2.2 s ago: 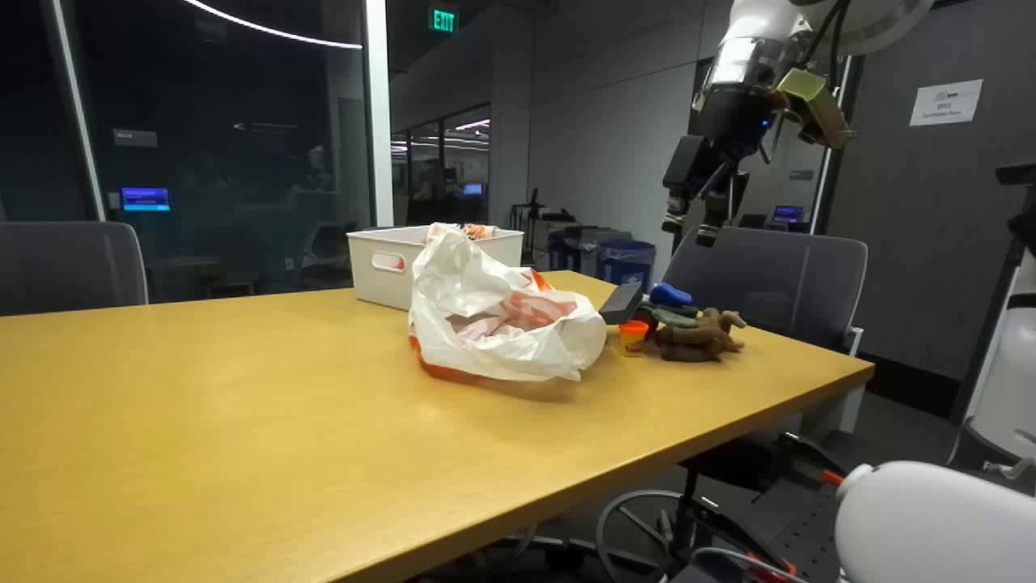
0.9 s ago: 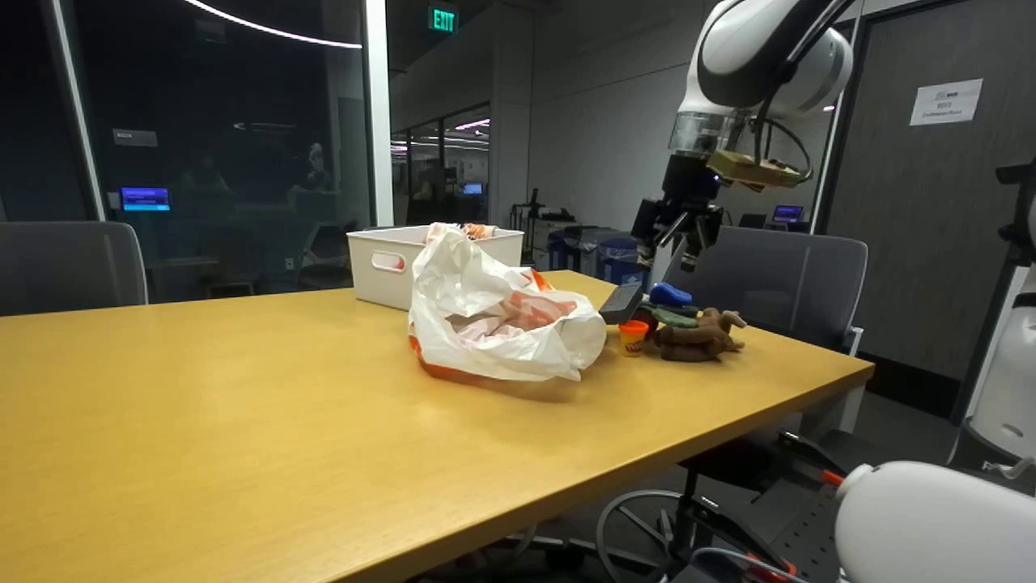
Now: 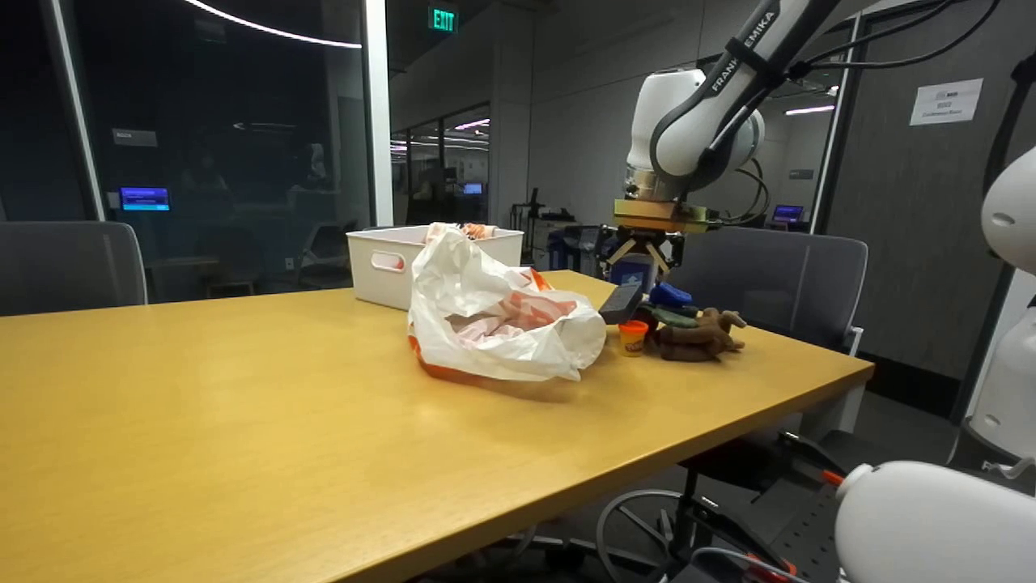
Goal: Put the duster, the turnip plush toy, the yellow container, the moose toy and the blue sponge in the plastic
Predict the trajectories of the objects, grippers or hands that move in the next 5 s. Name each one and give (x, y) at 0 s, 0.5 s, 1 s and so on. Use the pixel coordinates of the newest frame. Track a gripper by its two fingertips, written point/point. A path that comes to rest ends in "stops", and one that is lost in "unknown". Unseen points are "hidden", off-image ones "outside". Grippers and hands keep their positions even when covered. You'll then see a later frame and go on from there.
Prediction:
dark grey duster: (622, 303) (621, 303) (615, 306) (608, 295) (601, 249) (559, 258) (518, 299) (489, 348) stops
gripper: (653, 283)/(607, 278) (641, 301)/(594, 298) (628, 318)/(595, 319) (622, 301)/(595, 304) (612, 249)/(584, 250) (564, 258)/(536, 259) (519, 315)/(494, 320) (515, 346)/(486, 368) (558, 261)/(529, 276) (642, 270)/(607, 281) (674, 297)/(636, 310)

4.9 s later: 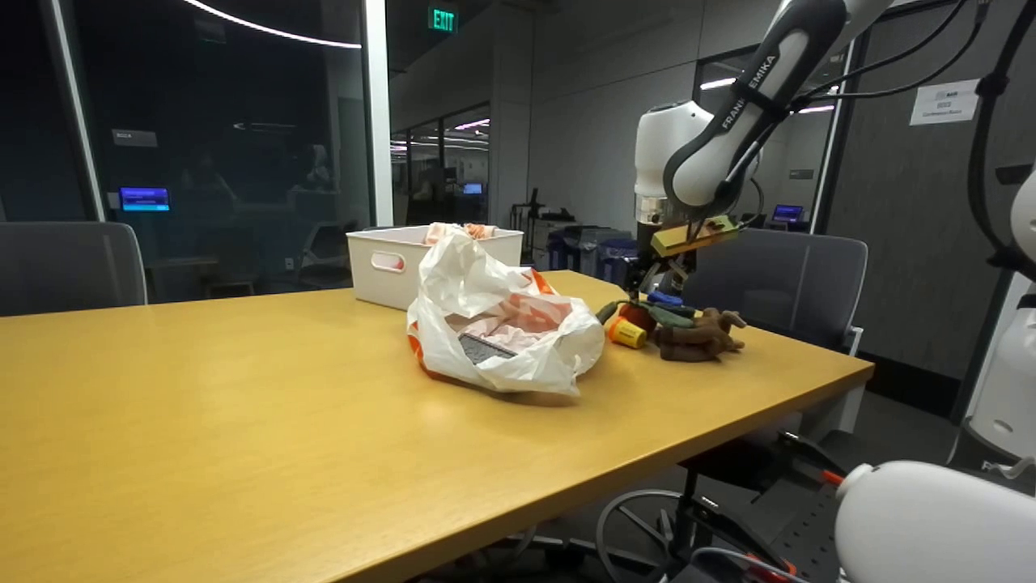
red turnip plush with green leaves: (644, 319) (644, 319) (643, 316) (638, 289) (614, 231) (546, 245) (524, 300) (517, 313) (514, 314) (506, 317) (506, 319)
blue sponge: (667, 300) (667, 303) (667, 306) (662, 316) stops
gripper: (673, 292)/(635, 304) (669, 303)/(634, 317) (660, 306)/(648, 313) (654, 279)/(651, 280) (630, 218)/(626, 218) (557, 236)/(554, 237) (533, 297)/(530, 299) (525, 301)/(523, 303) (527, 307)/(525, 309) (523, 307)/(512, 314) (542, 257)/(512, 267)

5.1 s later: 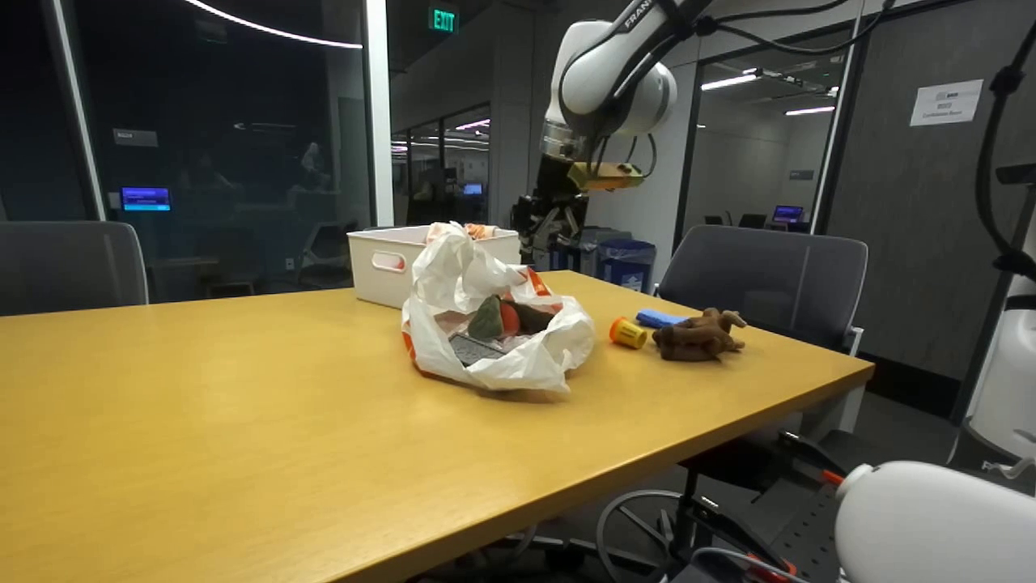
yellow container with orange lid: (628, 334) (628, 334) (628, 334) (628, 334) (625, 335) (624, 310) (589, 301) (547, 298) (515, 330) (507, 343) (507, 343)
gripper: (558, 249)/(525, 256) (642, 259)/(605, 262) (648, 301)/(613, 308) (643, 321)/(612, 331) (634, 334)/(613, 343) (631, 318)/(618, 325) (598, 245)/(586, 251) (543, 272)/(532, 279) (528, 311)/(516, 323) (571, 280)/(547, 294) (669, 284)/(637, 292)

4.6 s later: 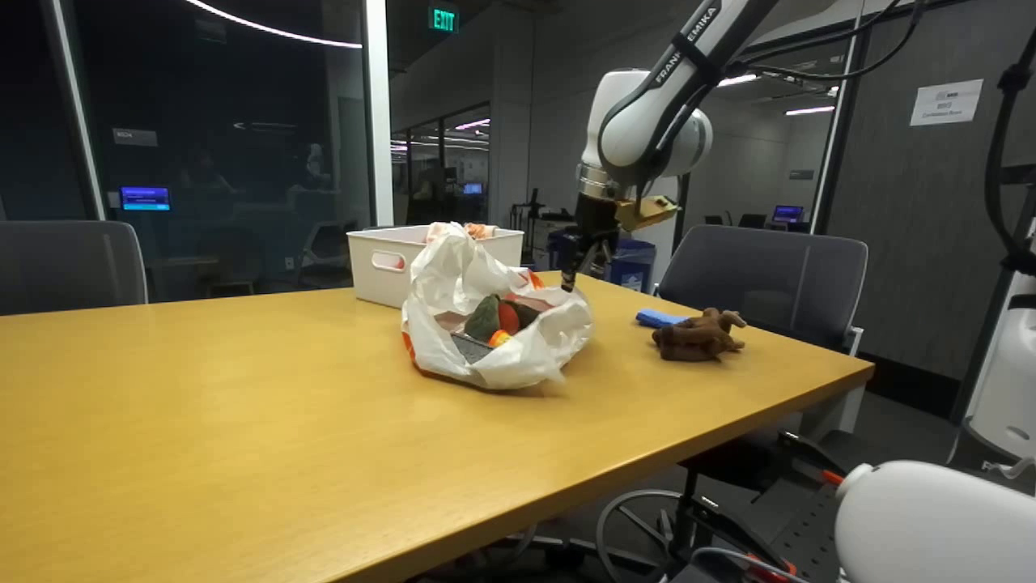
brown moose toy: (698, 337) (698, 337) (699, 337) (702, 337) (709, 337) (708, 337) (700, 333) (691, 326) (660, 257) (597, 236) (536, 281)
gripper: (592, 277)/(566, 290) (677, 293)/(644, 298) (691, 318)/(649, 314) (708, 330)/(662, 331) (720, 318)/(673, 322) (740, 317)/(691, 321) (726, 335)/(699, 338) (706, 321)/(700, 322) (678, 240)/(670, 240) (611, 214)/(603, 215) (550, 278)/(544, 280)

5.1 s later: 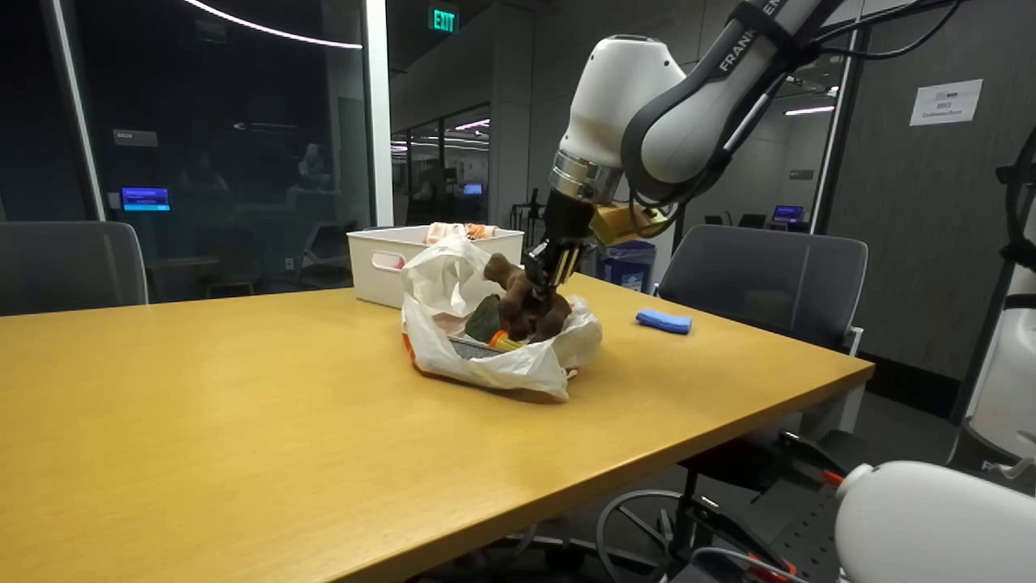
gripper: (544, 297)/(538, 300) (534, 310)/(530, 314) (540, 294)/(531, 303) (549, 279)/(524, 301) (593, 272)/(560, 281) (654, 248)/(617, 243) (679, 281)/(639, 283) (671, 287)/(634, 297) (662, 299)/(626, 313) (669, 308)/(633, 322) (664, 315)/(640, 324)

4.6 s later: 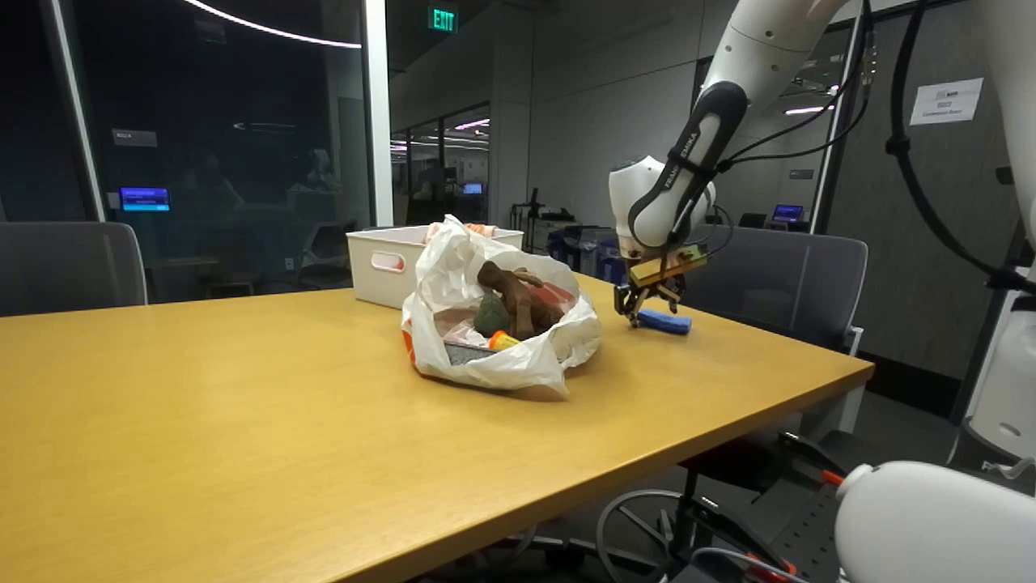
blue sponge: (662, 322) (661, 312) (659, 303) (633, 265) (589, 235) (519, 251) (491, 288) (485, 311) (483, 323) stops
gripper: (670, 309)/(635, 323) (663, 315)/(643, 322) (656, 302)/(649, 305) (640, 256)/(633, 258) (587, 227)/(581, 229) (505, 250)/(500, 253) (484, 290)/(482, 295) (482, 303)/(477, 312) (494, 291)/(478, 311) (472, 284)/(448, 294) (456, 297)/(430, 314)

